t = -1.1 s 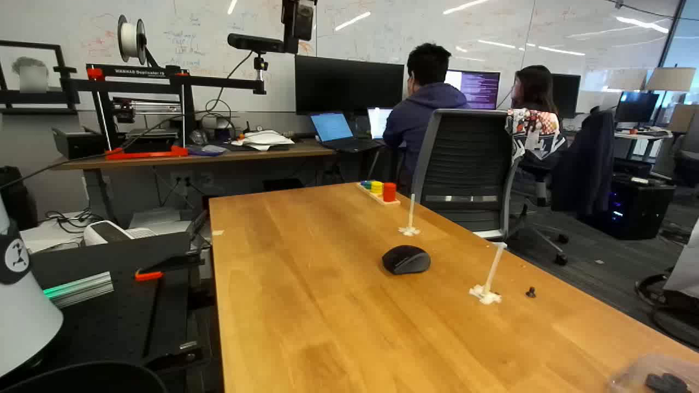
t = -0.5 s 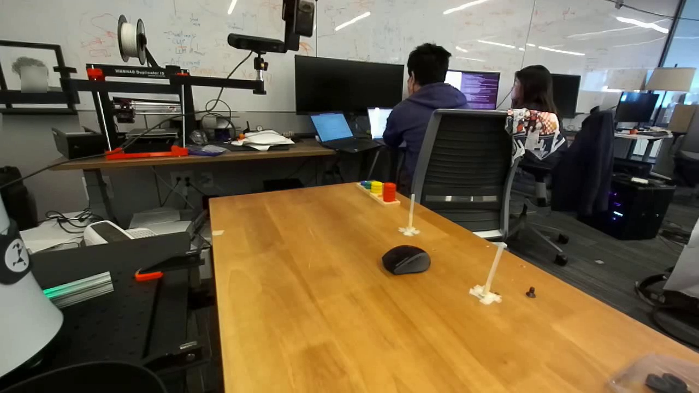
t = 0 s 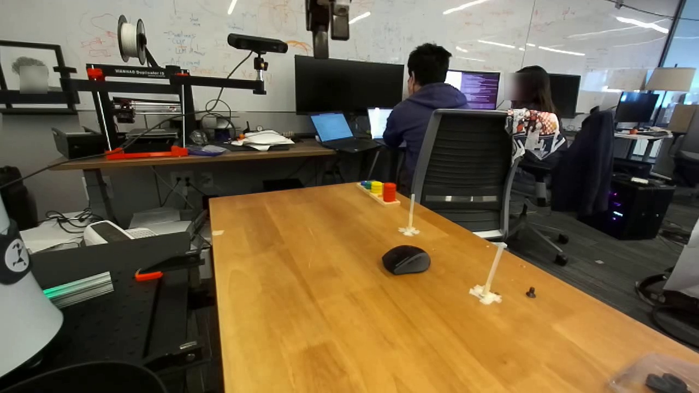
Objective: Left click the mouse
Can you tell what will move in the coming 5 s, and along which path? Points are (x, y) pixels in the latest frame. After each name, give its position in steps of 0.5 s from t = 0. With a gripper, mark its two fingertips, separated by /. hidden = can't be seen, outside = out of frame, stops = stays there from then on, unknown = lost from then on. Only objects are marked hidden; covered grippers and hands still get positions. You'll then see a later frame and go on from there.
gripper: (343, 39)/(324, 58) (399, 93)/(388, 98) (409, 163)/(408, 163) (391, 212)/(391, 212) (383, 230)/(383, 230) (387, 246)/(387, 246) (393, 258)/(393, 258) (394, 262)/(394, 262) (396, 260)/(396, 260) (398, 237)/(398, 237) (379, 185)/(378, 185)

